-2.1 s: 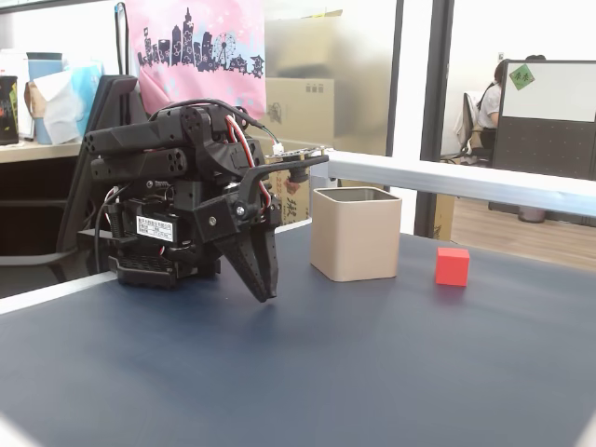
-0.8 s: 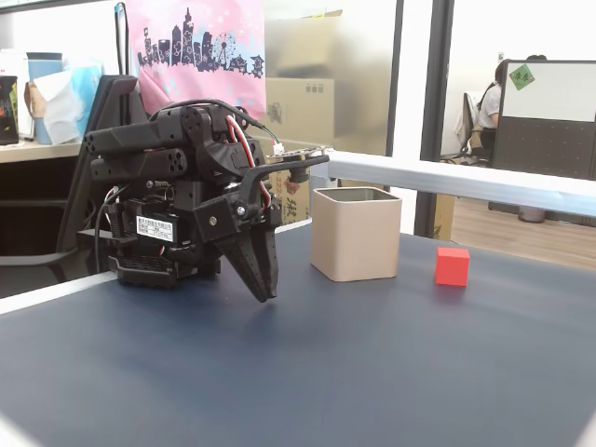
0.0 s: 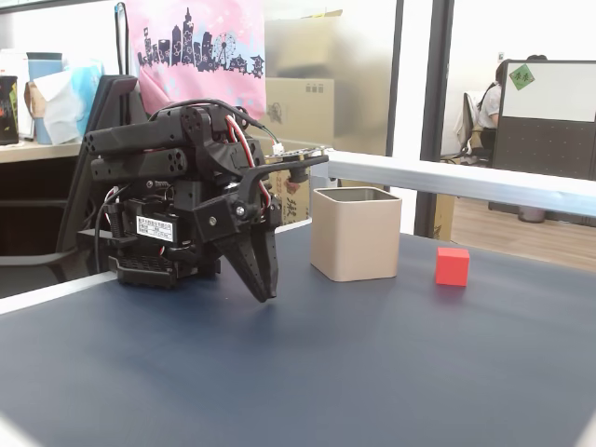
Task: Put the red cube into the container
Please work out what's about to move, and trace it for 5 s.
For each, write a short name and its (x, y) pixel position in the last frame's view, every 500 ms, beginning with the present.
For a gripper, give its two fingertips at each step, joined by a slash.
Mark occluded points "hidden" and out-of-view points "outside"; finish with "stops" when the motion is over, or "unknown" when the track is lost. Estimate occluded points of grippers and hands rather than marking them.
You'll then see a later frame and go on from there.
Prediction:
red cube: (452, 266) (452, 266) (452, 266) (452, 266) (452, 266) (452, 266) (452, 266) (452, 266) (450, 267) (449, 251) (449, 162)
black robot gripper: (263, 300)/(273, 296) (265, 300)/(276, 295) (282, 246)/(292, 243) (341, 191)/(347, 188) (409, 192)/(415, 187) (441, 216)/(447, 191) (446, 241)/(450, 215) (451, 266)/(452, 240) (451, 272)/(452, 252) (451, 255)/(451, 243) (453, 164)/(451, 156)

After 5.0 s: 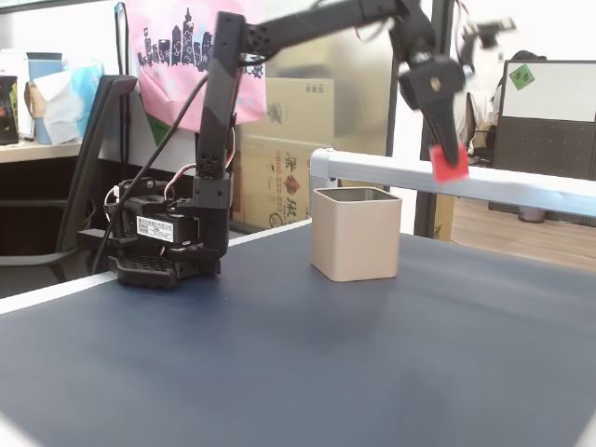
red cube: (449, 162) (381, 147) (357, 154) (355, 158) hidden hidden hidden hidden hidden hidden hidden
black robot gripper: (453, 164)/(451, 156) (385, 149)/(381, 144) (361, 157)/(357, 151) (360, 159)/(354, 152) (361, 160)/(348, 144) (361, 160)/(350, 147) (363, 161)/(362, 157) (331, 194)/(337, 191) (285, 252)/(294, 249) (253, 307)/(263, 302) (251, 306)/(262, 302)

